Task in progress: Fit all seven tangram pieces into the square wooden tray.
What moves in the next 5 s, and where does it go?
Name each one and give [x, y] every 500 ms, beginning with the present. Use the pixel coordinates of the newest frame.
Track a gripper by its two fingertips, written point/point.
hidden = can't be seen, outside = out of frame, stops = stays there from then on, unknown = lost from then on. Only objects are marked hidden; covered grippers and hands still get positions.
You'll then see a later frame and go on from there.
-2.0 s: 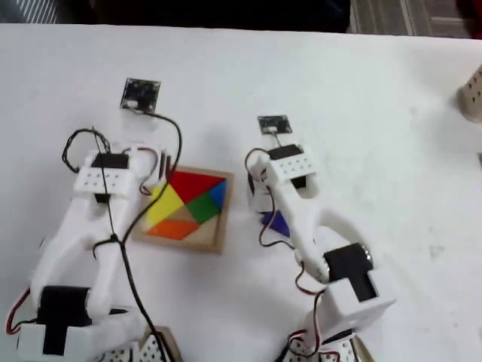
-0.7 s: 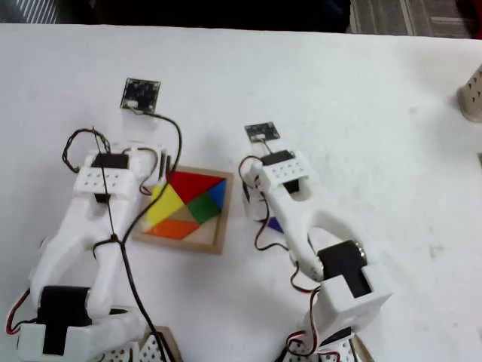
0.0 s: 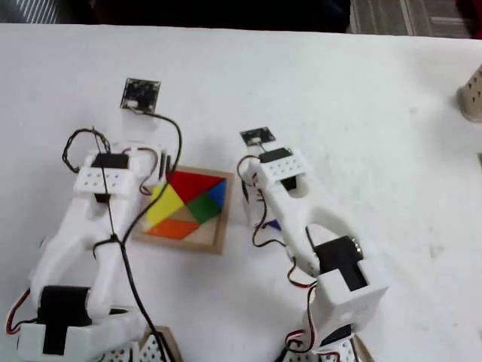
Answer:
purple triangle tangram piece: [282, 219] [282, 219] [285, 218] [290, 216] hidden [277, 203] [279, 203] [279, 203] [282, 203] [282, 204] [274, 204]
left gripper: [140, 189]/[150, 189] [140, 189]/[150, 189] [140, 189]/[150, 189] [140, 189]/[150, 189] [140, 189]/[150, 189] [140, 189]/[150, 189] [140, 189]/[150, 189] [140, 189]/[150, 189] [140, 189]/[150, 189] [130, 187]/[140, 187] [108, 183]/[117, 181]
right gripper: [262, 225]/[288, 216] [262, 225]/[288, 216] [266, 223]/[292, 214] [272, 218]/[297, 210] [271, 210]/[295, 208] [266, 198]/[289, 205] [267, 198]/[289, 204] [270, 197]/[290, 203] [272, 197]/[291, 202] [271, 200]/[288, 200] [251, 207]/[266, 199]

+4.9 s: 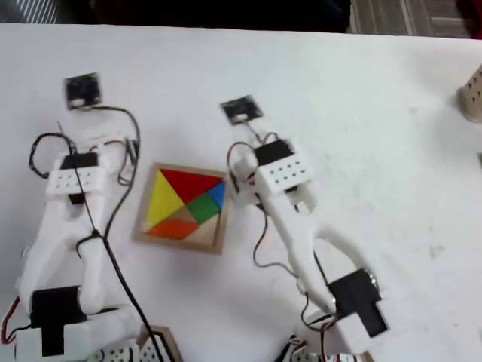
purple triangle tangram piece: [274, 204] hidden hidden [195, 226] [195, 226] [196, 226] hidden hidden hidden hidden [205, 232]
left gripper: [110, 183]/[120, 182] [99, 181]/[108, 177] [101, 183]/[111, 179] [103, 184]/[113, 181] [128, 193]/[137, 194] [159, 203]/[168, 208] [177, 215]/[184, 221] [192, 226]/[197, 234] [192, 225]/[198, 233] [196, 229]/[202, 236] [187, 219]/[195, 225]
right gripper: [261, 203]/[278, 196] [212, 225]/[221, 210] [209, 228]/[217, 211] [207, 230]/[213, 211] [254, 221]/[267, 211] [313, 209]/[335, 211] [327, 206]/[350, 210] stops

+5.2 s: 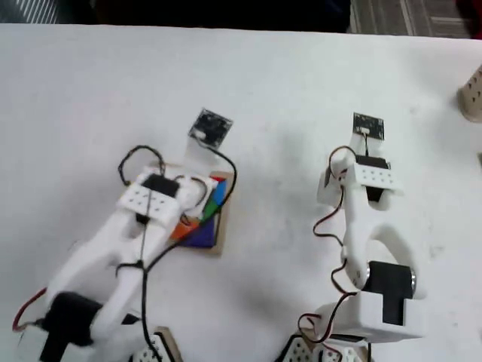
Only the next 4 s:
left gripper: [181, 212]/[189, 216] [183, 232]/[190, 239] [183, 231]/[189, 238] [182, 230]/[189, 237] [132, 240]/[141, 243] [110, 249]/[119, 249] [111, 256]/[121, 256] stops
right gripper: [327, 204]/[349, 209] [326, 204]/[349, 209] [326, 204]/[349, 209] [326, 204]/[349, 209] [330, 218]/[353, 221] [321, 253]/[341, 249] [327, 263]/[338, 262] stops

